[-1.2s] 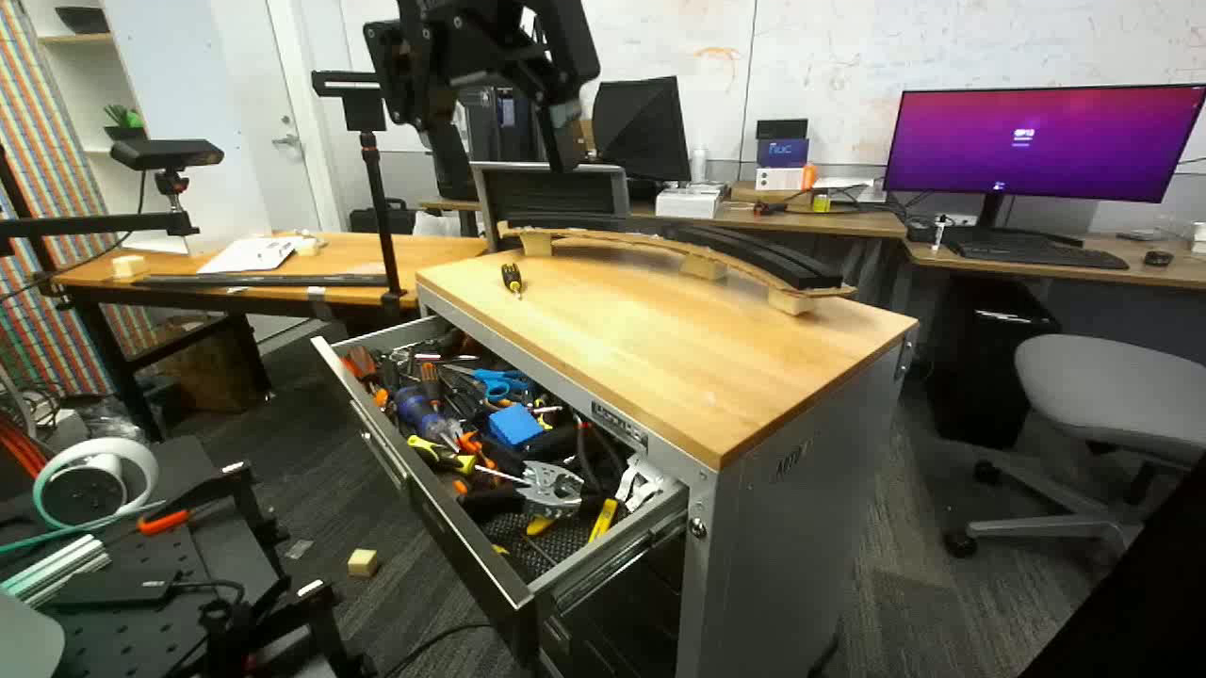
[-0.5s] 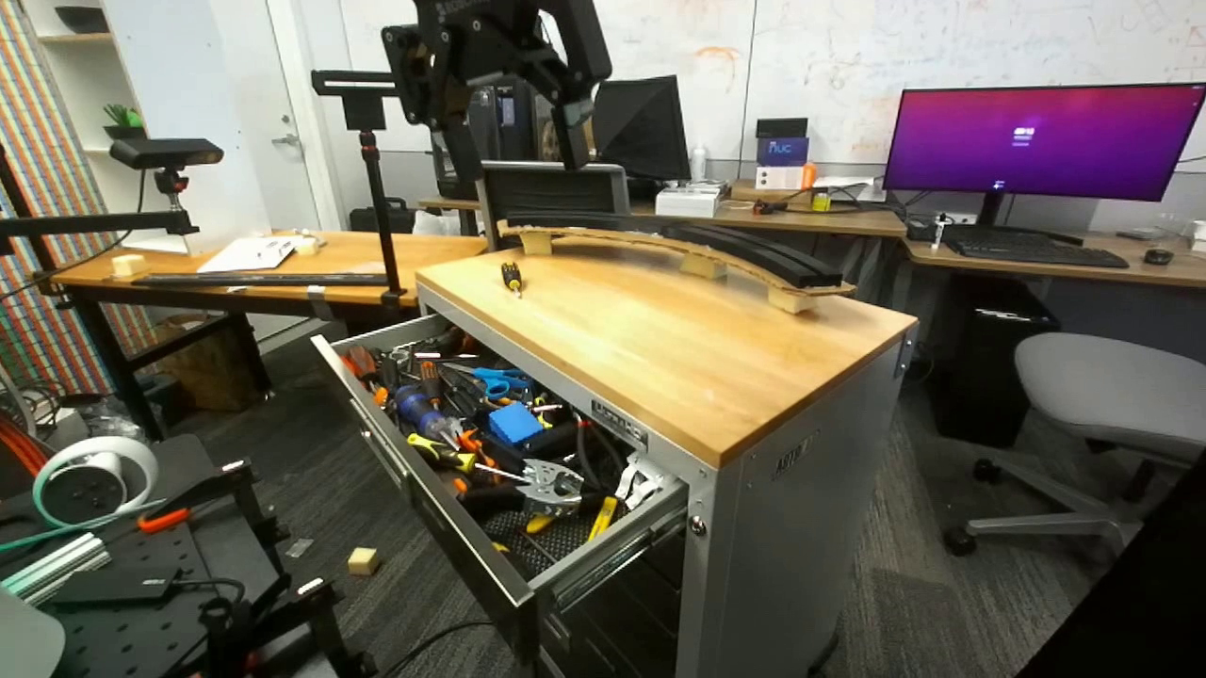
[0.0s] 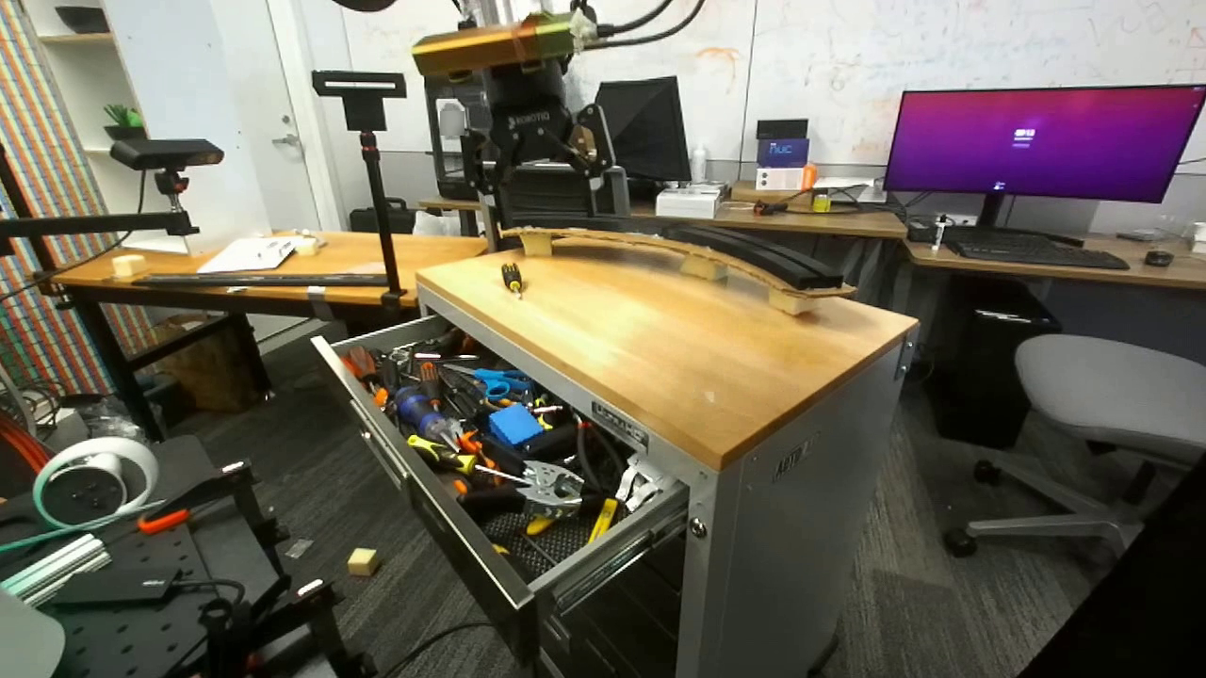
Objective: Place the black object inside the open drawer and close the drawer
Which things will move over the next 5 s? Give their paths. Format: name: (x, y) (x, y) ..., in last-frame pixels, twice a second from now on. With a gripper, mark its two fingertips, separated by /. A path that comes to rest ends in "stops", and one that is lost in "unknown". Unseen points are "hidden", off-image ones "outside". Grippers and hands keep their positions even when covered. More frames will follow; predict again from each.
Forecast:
black and yellow screwdriver: (513, 279) (513, 279) (513, 279) (513, 279) (513, 279) (513, 279) (531, 288) (530, 301) (501, 315) (469, 332) (469, 371)
gripper: (591, 217)/(513, 230) (597, 256)/(537, 269) (589, 268)/(539, 279) (562, 265)/(513, 264) (548, 282)/(500, 279) (523, 286)/(499, 285) (545, 292)/(525, 292) (549, 310)/(526, 309) (502, 322)/(478, 322) (481, 339)/(456, 341) (494, 330)/(447, 341)

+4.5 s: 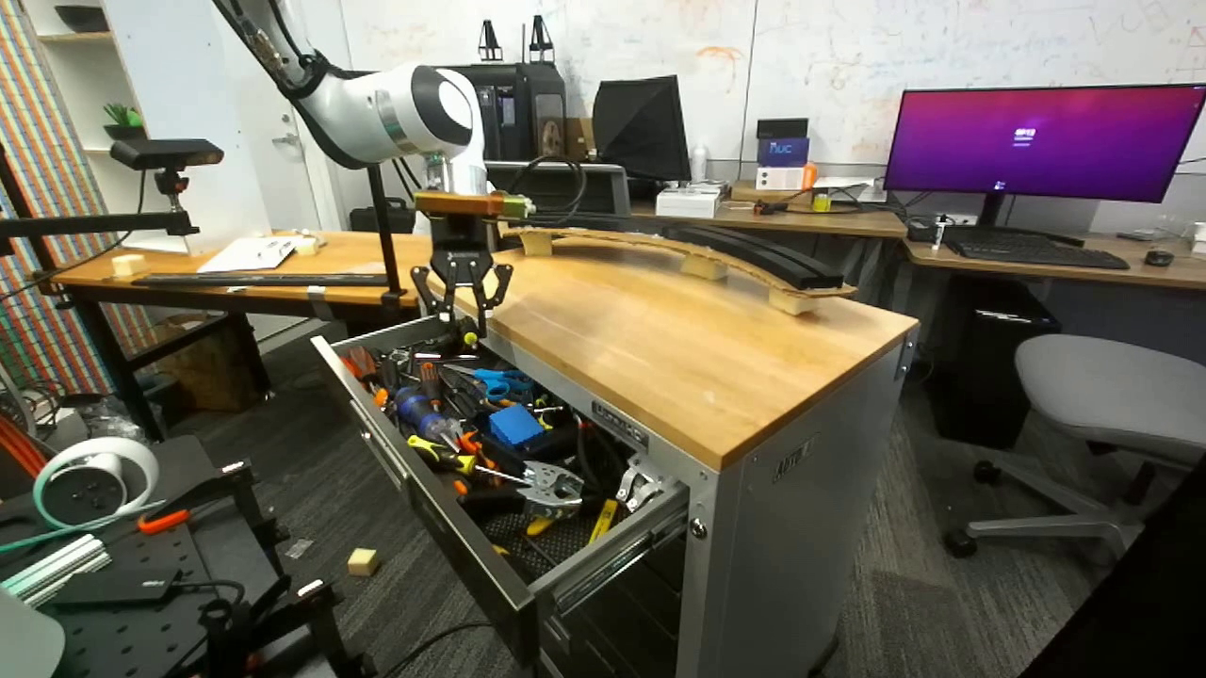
black and yellow screwdriver: (467, 333) (469, 374) (469, 382) (469, 382) (469, 382) hidden hidden hidden hidden hidden hidden
metal tool drawer: (494, 454) (494, 454) (494, 454) (494, 454) (494, 454) (508, 446) (524, 436) (539, 427) (547, 422) (555, 417) (561, 414)
gripper: (484, 338)/(459, 341) (494, 331)/(444, 342) (481, 375)/(403, 379) (445, 464)/(366, 446) (376, 495)/(343, 471) (404, 511)/(401, 508) (462, 491)/(458, 490) (530, 461)/(526, 462) (564, 446)/(560, 447) (575, 445)/(572, 446) (597, 446)/(594, 448)

